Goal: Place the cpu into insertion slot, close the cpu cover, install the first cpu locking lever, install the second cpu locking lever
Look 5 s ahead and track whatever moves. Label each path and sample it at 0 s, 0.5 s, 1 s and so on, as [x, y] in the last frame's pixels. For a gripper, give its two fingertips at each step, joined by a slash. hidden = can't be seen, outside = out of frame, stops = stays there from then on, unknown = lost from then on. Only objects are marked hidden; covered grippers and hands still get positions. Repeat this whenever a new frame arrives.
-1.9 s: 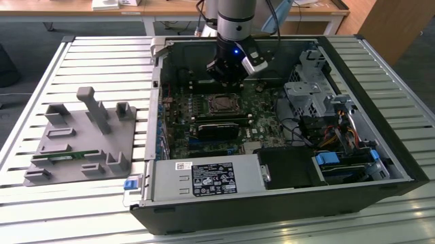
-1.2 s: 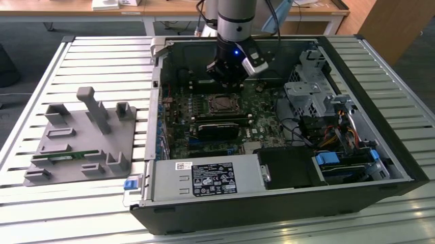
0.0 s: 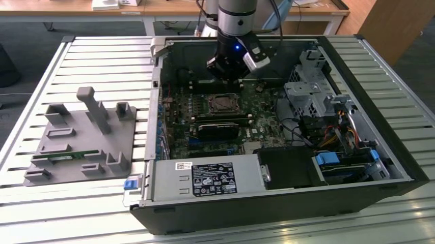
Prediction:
gripper: [228, 93]/[228, 93] [229, 89]/[228, 89] [229, 89]/[228, 89] [229, 90]/[229, 90] [229, 91]/[229, 91] [229, 92]/[229, 92] [230, 93]/[229, 93] [230, 95]/[230, 95] [231, 98]/[230, 98] stops

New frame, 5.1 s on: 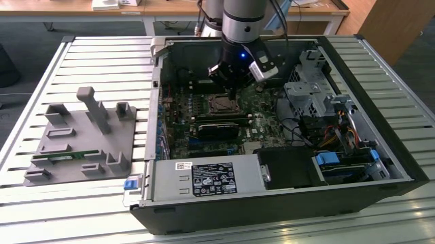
gripper: [231, 101]/[231, 101] [232, 103]/[231, 103] [230, 104]/[230, 104] [228, 105]/[228, 105] [228, 107]/[228, 107] [227, 109]/[227, 109] [222, 110]/[222, 110] [221, 111]/[221, 111] stops

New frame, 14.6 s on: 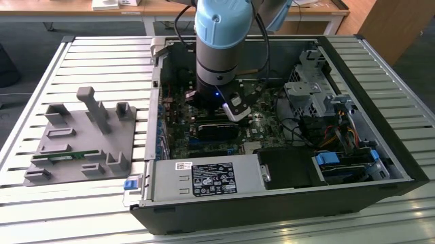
gripper: [211, 116]/[211, 116] [211, 115]/[210, 115] [211, 112]/[211, 112] [211, 109]/[211, 109] [216, 109]/[216, 109] [221, 109]/[221, 109] [225, 109]/[225, 109] [230, 108]/[230, 108] [231, 110]/[231, 110] [227, 111]/[227, 111] [222, 113]/[222, 113]

